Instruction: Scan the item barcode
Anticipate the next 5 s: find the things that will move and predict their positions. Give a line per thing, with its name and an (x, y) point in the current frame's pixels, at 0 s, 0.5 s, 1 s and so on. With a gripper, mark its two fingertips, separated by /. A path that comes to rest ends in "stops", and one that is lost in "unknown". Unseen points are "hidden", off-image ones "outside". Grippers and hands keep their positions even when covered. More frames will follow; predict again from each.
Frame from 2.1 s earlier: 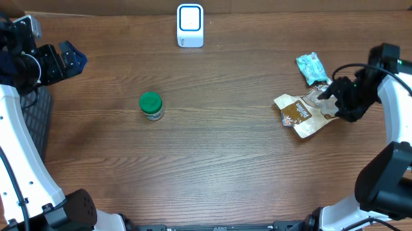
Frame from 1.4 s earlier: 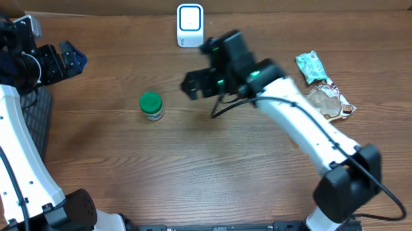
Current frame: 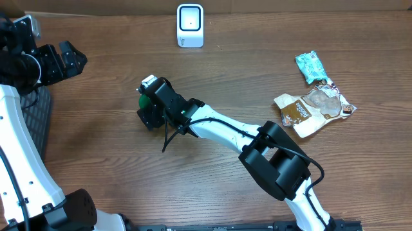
small jar with green lid: (151, 106) (155, 105) (178, 92) (194, 112) (195, 120) stops
robot's right gripper: (144, 114)/(163, 99) (152, 111)/(166, 100) (175, 105)/(190, 92) (192, 121)/(201, 108) (189, 128)/(204, 109) (184, 119)/(208, 103) (189, 109)/(221, 109) (186, 112)/(215, 113) (183, 113)/(213, 113) (187, 111)/(217, 116) (188, 112)/(214, 117)

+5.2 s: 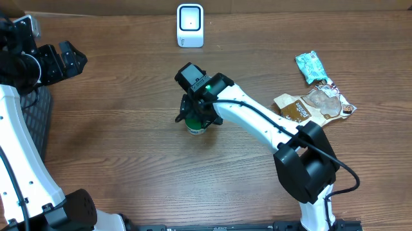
small jar with green lid: (196, 121) (196, 122) (196, 120) (194, 123) (192, 128) stops
robot's right gripper: (187, 115)/(210, 118) (188, 121)/(205, 116) (192, 128)/(198, 110) (191, 135)/(192, 115) (189, 140)/(198, 113) (188, 129)/(208, 103) (189, 127)/(208, 102) (190, 131)/(206, 105) (183, 131)/(198, 105) (182, 132)/(197, 106) (187, 138)/(201, 114)

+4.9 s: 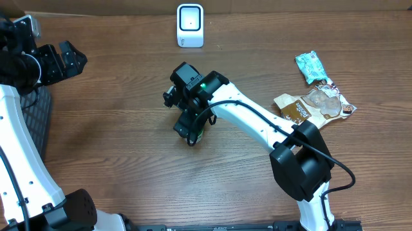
small jar with green lid: (192, 129) (192, 128) (191, 127) (198, 100) (215, 71) (210, 72) (191, 78) (192, 41) (193, 8) (198, 3) (194, 4)
robot's right gripper: (185, 136)/(199, 111) (187, 136)/(198, 115) (187, 132)/(197, 118) (186, 112)/(197, 102) (228, 64)/(229, 61) (220, 69)/(223, 65) (186, 88)/(198, 74) (185, 45)/(198, 29) (188, 17)/outside (193, 15)/outside (194, 13)/outside

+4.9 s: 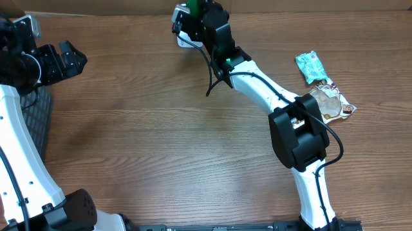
small jar with green lid: (195, 4) (192, 6) (189, 10) (188, 17) (185, 30) (221, 63) (257, 97) (268, 102) (272, 100) (277, 97) (278, 97)
beige and brown snack pouch: (313, 108) (313, 108) (313, 108) (313, 108) (313, 108) (313, 108) (313, 108) (317, 107) (321, 105) (326, 103) (326, 103)
robot's right gripper: (194, 13)/outside (190, 17)/(194, 0) (187, 26)/(190, 10) (186, 23)/(188, 7) (177, 42)/(183, 24) (197, 114)/(207, 100) (248, 103)/(263, 98) (272, 90)/(291, 88) (265, 86)/(291, 86) (266, 89)/(293, 95) (281, 86)/(309, 92)

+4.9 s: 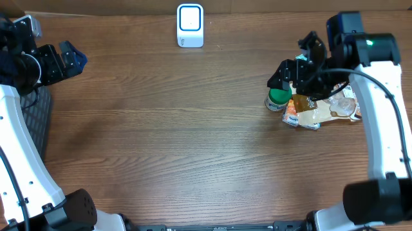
robot's right gripper: (271, 87)/(297, 92) (313, 87)/(351, 103) (316, 88)/(354, 105) (316, 88)/(355, 105) (331, 99)/(372, 118) (337, 104)/(377, 117) (330, 117)/(364, 123) (316, 122)/(346, 125) (306, 124)/(334, 129) (302, 126)/(332, 132) (302, 126)/(332, 132)

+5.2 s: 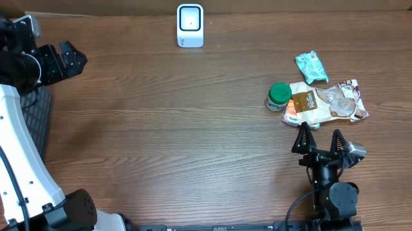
robot's left gripper: (48, 73)/(84, 60) (48, 73)/(84, 60) (69, 96)/(107, 87) (59, 163)/(103, 151) (36, 155)/(85, 140) (64, 117)/(107, 111) (80, 126)/(118, 122) (95, 136)/(129, 132) stops

